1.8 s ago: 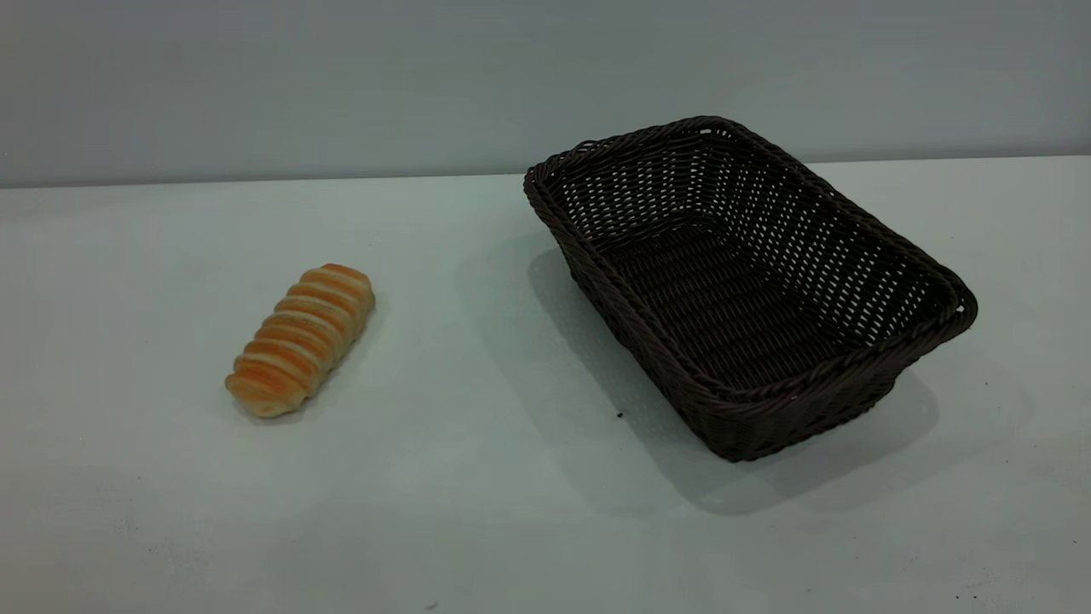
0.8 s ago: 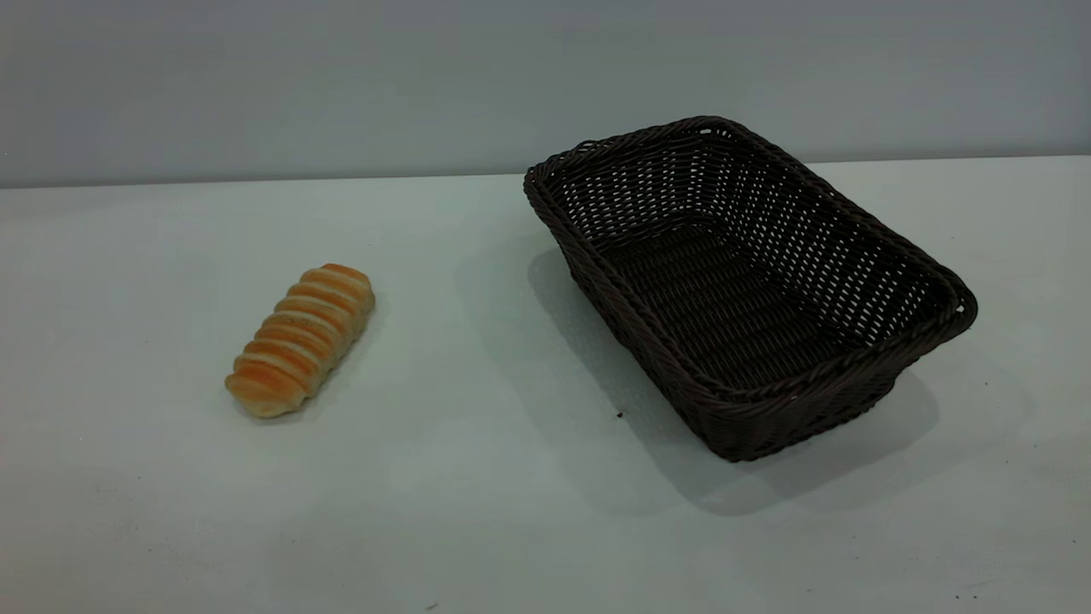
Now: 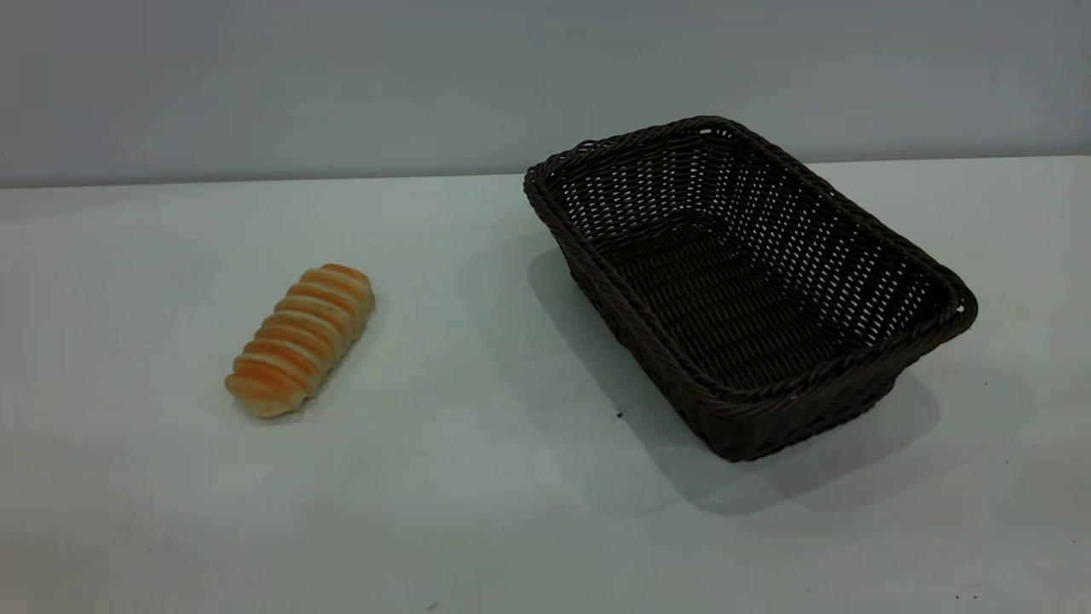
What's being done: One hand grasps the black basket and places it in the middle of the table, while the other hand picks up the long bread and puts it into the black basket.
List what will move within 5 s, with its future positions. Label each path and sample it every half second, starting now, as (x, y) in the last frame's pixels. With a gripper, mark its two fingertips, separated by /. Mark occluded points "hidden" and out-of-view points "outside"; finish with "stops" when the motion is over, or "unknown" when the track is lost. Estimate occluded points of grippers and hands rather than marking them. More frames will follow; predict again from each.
black wicker basket: (748, 290) (748, 290) (748, 290) (749, 290) (749, 289) (750, 288) (715, 310) (637, 350) (586, 376) (573, 394) (572, 401)
robot's right gripper: outside outside (878, 265)/(941, 266) (869, 299)/(947, 327) (845, 326)/(902, 367) (860, 353)/(908, 394) (891, 360)/(901, 370) (843, 327)/(856, 331) (764, 342)/(775, 345) (743, 339)/(787, 351) (825, 205)/(892, 215)

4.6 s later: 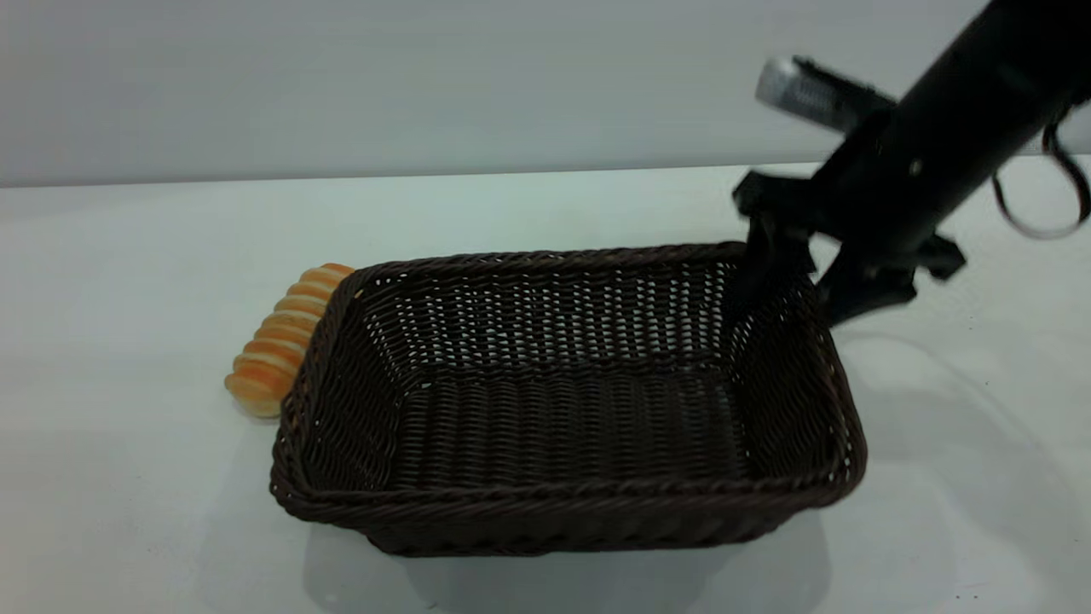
long striped bread: (300, 339) (300, 339) (300, 339) (300, 339) (300, 343) (287, 187) (417, 220) (528, 289) (507, 384) (494, 430) (494, 430)
robot's left gripper: outside outside outside (192, 267)/(239, 294) (248, 351)/(289, 376) (257, 221)/(264, 225) (360, 215)/(364, 219) (481, 297)/(486, 303) (459, 246)/(488, 271) outside outside
robot's right gripper: (733, 311)/(791, 326) (893, 180)/(965, 184) (997, 134)/(1082, 119) (1067, 146)/outside (1060, 140)/outside (1058, 138)/outside (1056, 137)/outside (1055, 136)/outside (1053, 133)/outside outside outside

